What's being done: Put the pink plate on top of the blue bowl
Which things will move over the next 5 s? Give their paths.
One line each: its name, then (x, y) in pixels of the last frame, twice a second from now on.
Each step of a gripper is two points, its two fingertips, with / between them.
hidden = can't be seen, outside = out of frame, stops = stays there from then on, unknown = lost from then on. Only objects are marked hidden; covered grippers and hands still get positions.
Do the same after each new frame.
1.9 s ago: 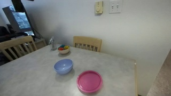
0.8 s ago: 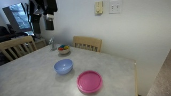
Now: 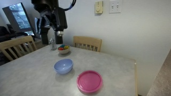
pink plate: (90, 82) (90, 82) (90, 82) (90, 82) (90, 82) (90, 82) (90, 82) (90, 82) (90, 82) (91, 81) (92, 78)
gripper: (60, 44)/(46, 45) (79, 55)/(66, 53) (80, 71)/(66, 69) (78, 72)/(65, 69) (81, 72)/(69, 69) (85, 74)/(74, 72) (86, 82)/(75, 79) (84, 79)/(75, 76) (81, 78)/(78, 77) (81, 78)/(79, 77) (82, 74)/(81, 74)

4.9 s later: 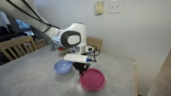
pink plate: (92, 79) (89, 72) (85, 65) (80, 60) (74, 60) (67, 61) (63, 62) (61, 64) stops
gripper: (82, 75)/(81, 75) (83, 64)/(82, 64) (77, 57)/(76, 57) (71, 56)/(70, 56) (65, 55)/(64, 55) (60, 56)/(59, 56) (57, 56)/(56, 56) (55, 60)/(55, 60) (54, 60)/(53, 60) stops

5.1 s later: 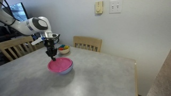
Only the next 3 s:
gripper: (54, 61)/(54, 61) (56, 60)/(55, 60) (56, 61)/(55, 62) (57, 61)/(56, 62) (60, 60)/(55, 61) (59, 56)/(52, 56) (56, 51)/(47, 50)

